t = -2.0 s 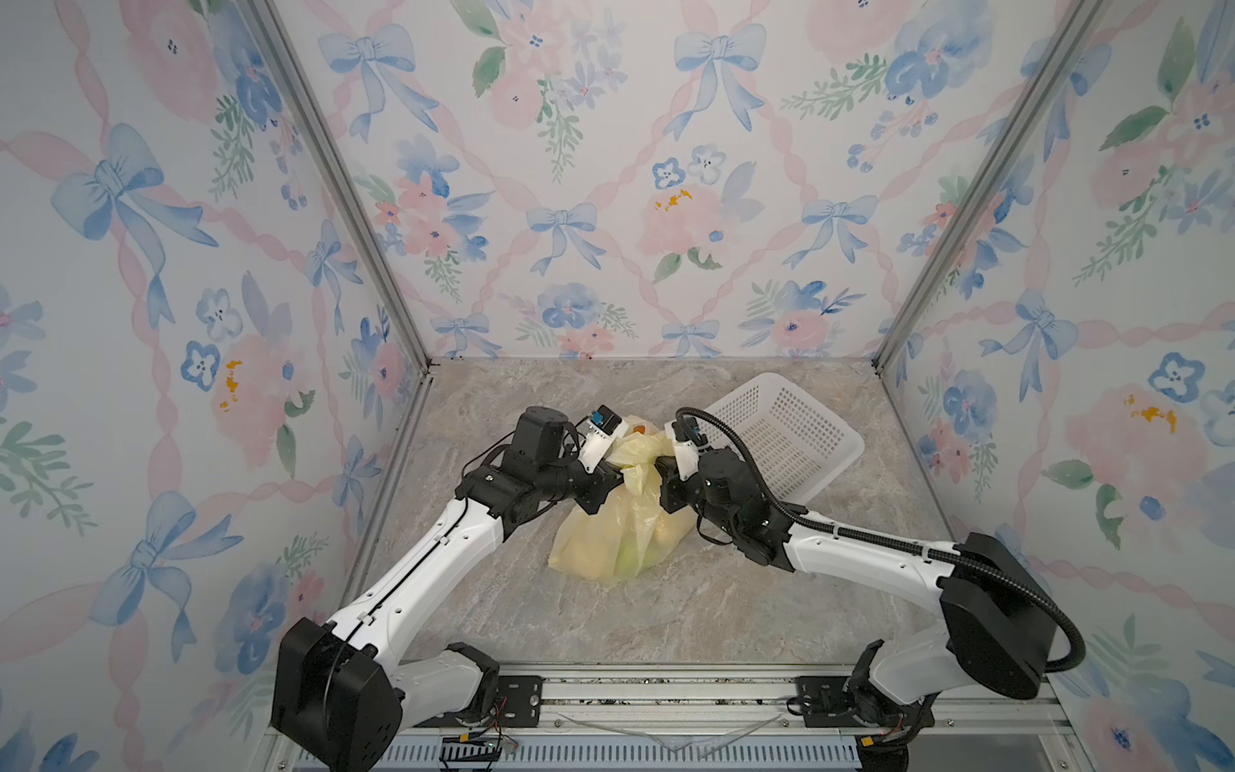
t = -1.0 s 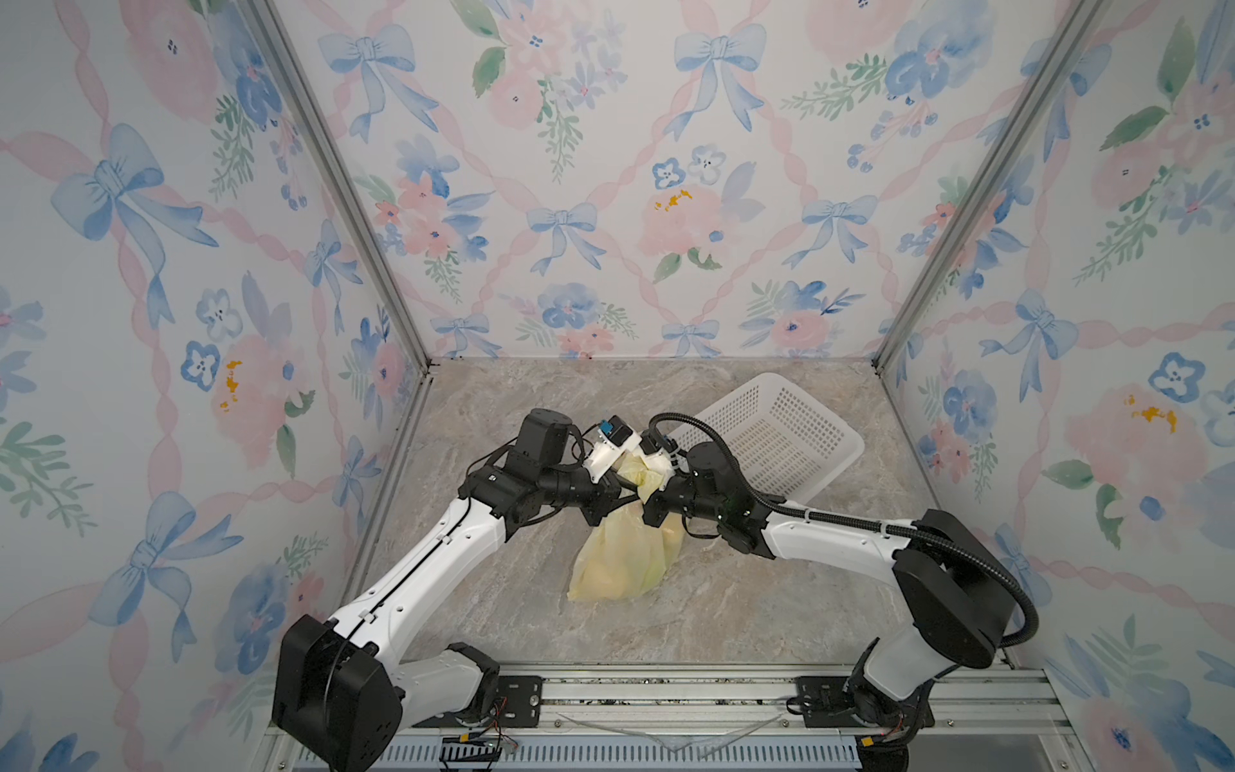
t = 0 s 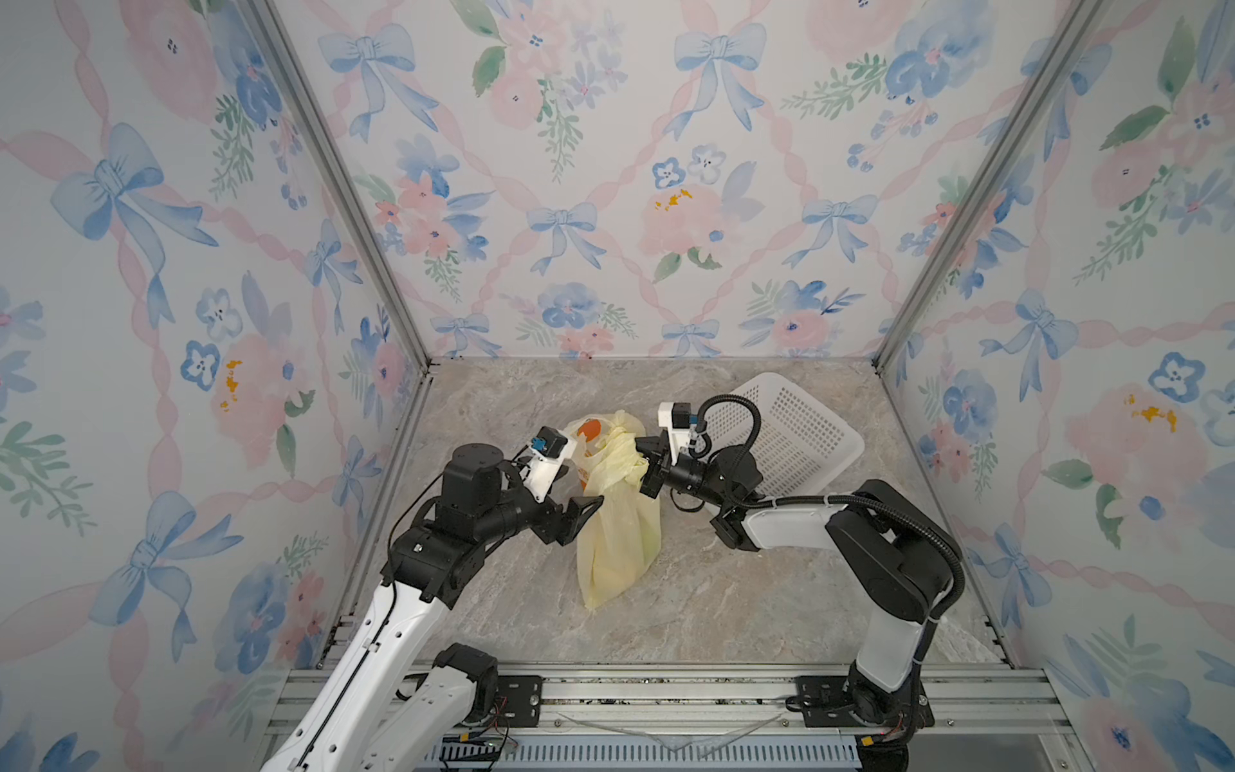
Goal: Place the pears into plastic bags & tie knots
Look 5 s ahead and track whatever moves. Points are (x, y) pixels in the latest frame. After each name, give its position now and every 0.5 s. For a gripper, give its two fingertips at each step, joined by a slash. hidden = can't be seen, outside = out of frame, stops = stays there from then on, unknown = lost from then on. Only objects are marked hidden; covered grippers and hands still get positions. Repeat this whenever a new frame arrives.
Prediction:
robot's left gripper: (567, 470)/(600, 500) (603, 478)/(616, 490) (607, 500)/(627, 526) (567, 461)/(589, 478) (612, 449)/(629, 474) (644, 453)/(657, 480) (588, 437)/(606, 456) (597, 450)/(614, 466) (607, 451)/(613, 460) (608, 455)/(609, 457) (604, 451)/(605, 452)
robot's right gripper: (610, 442)/(610, 442) (597, 451)/(598, 451) (590, 433)/(590, 433) (611, 443)/(611, 443) (604, 483)/(604, 482) (600, 465)/(600, 464) (613, 445)/(613, 445) (613, 448)/(613, 447) (613, 448)/(613, 448) (613, 450)/(613, 449) (633, 465)/(639, 445)

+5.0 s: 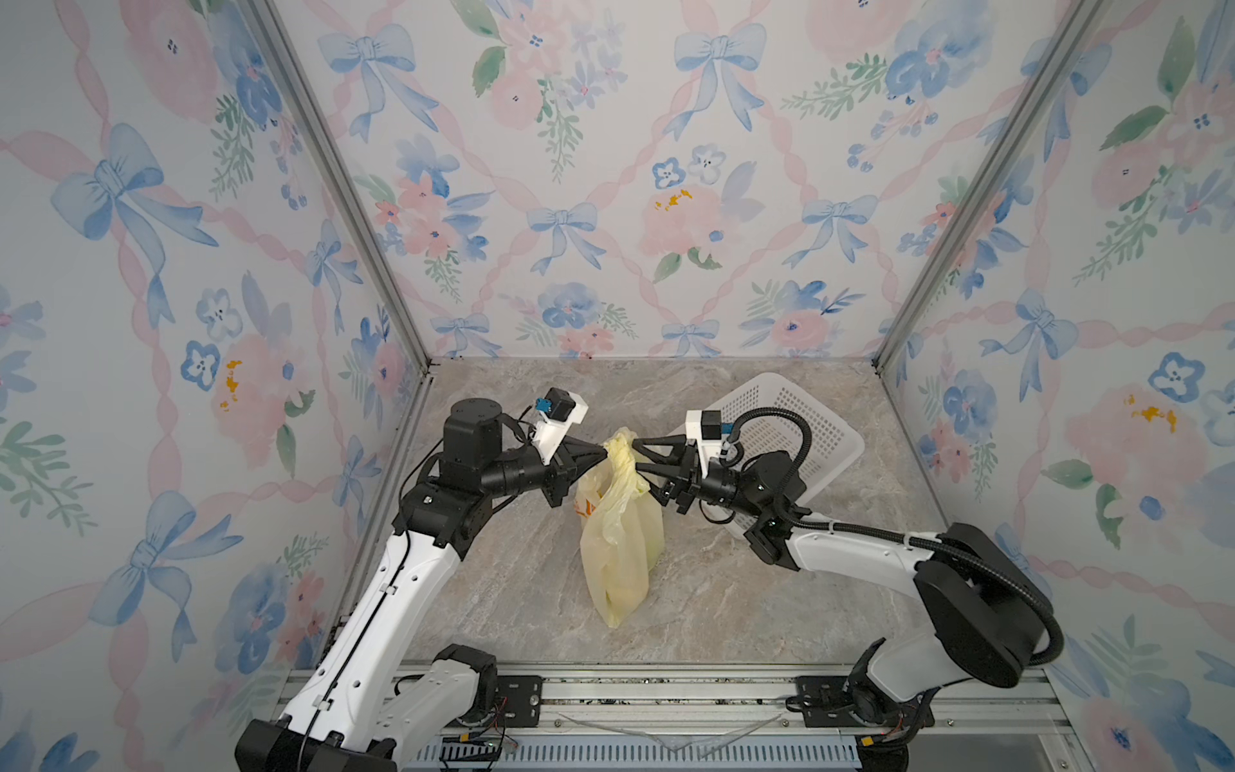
white plastic basket: (762, 452) (762, 452) (762, 452) (762, 452) (762, 452) (762, 452) (762, 452) (762, 452) (760, 450) (748, 442) (733, 434)
robot's left gripper: (604, 451)/(605, 453) (603, 450)/(604, 452) (603, 450)/(604, 452) (604, 450)/(605, 452) (588, 438)/(590, 439) (537, 466)/(539, 466) (483, 452)/(522, 450) (438, 481)/(490, 466) (432, 446)/(487, 432) (452, 507)/(501, 497) (480, 473)/(527, 473)
robot's right gripper: (628, 465)/(634, 444) (651, 499)/(659, 478) (632, 493)/(639, 478) (628, 490)/(634, 472) (643, 488)/(643, 487) (714, 541)/(715, 541) (754, 522)/(792, 524) (843, 500)/(892, 524) (843, 502)/(890, 524) (803, 467)/(850, 475) (802, 465)/(849, 471)

